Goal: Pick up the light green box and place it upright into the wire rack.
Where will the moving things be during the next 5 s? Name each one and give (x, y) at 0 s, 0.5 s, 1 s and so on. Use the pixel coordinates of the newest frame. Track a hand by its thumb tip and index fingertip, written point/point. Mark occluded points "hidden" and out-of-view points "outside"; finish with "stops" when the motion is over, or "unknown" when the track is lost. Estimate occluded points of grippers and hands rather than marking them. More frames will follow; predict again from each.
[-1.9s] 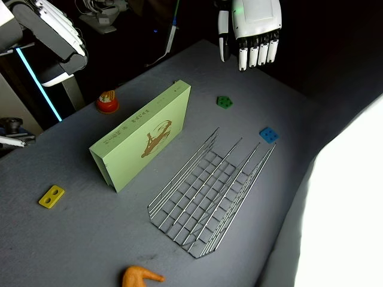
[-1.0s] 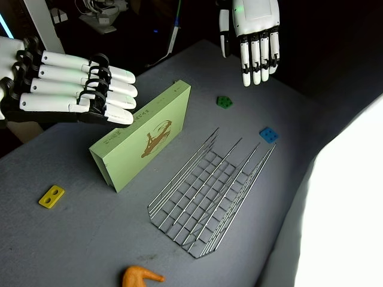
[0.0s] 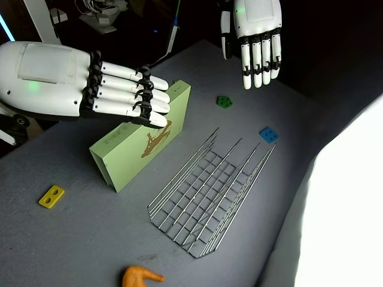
light green box: (144, 133) (144, 133) (144, 133) (144, 133) (144, 133) (144, 133) (144, 133) (144, 133) (141, 132) (138, 132) (147, 124)
left robot hand: (105, 106)/(165, 124) (108, 108)/(172, 108) (102, 117)/(162, 133) (111, 120)/(166, 142) (120, 124)/(170, 150) (127, 126)/(176, 154) (128, 128)/(176, 158) (127, 129)/(171, 160) (126, 132)/(145, 157) (122, 132)/(136, 156) (126, 123)/(147, 147)
right robot hand: (226, 59)/(247, 89) (226, 59)/(247, 88) (224, 58)/(245, 88) (226, 58)/(246, 88) (228, 58)/(248, 88) (226, 58)/(245, 88) (223, 59)/(244, 88) (220, 59)/(240, 90) (212, 61)/(230, 92) stops

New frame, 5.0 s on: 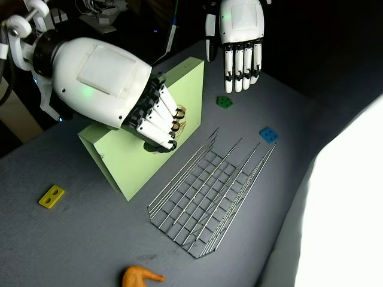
light green box: (147, 124) (157, 113) (175, 111) (183, 127) (190, 136) (191, 144) (193, 152) (193, 159) (192, 163) (192, 163) (194, 169)
left robot hand: (126, 123)/(147, 147) (135, 105)/(159, 130) (154, 102)/(181, 124) (163, 124)/(190, 148) (171, 136)/(194, 161) (173, 149)/(195, 173) (175, 161)/(197, 184) (176, 169)/(197, 192) (176, 172)/(197, 196) (176, 172)/(200, 198) (174, 169)/(216, 204)

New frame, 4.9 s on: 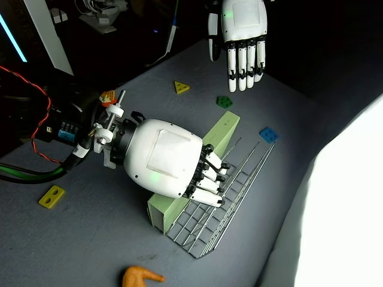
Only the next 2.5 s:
left robot hand: (174, 170)/(214, 204) (174, 164)/(227, 205) (170, 133)/(207, 186) (149, 99)/(150, 168) (127, 88)/(79, 154) (117, 85)/(35, 144)
right robot hand: (212, 60)/(232, 91) (212, 60)/(232, 91) (212, 60)/(232, 91) (210, 61)/(229, 91) (214, 61)/(231, 80) (220, 60)/(235, 69)

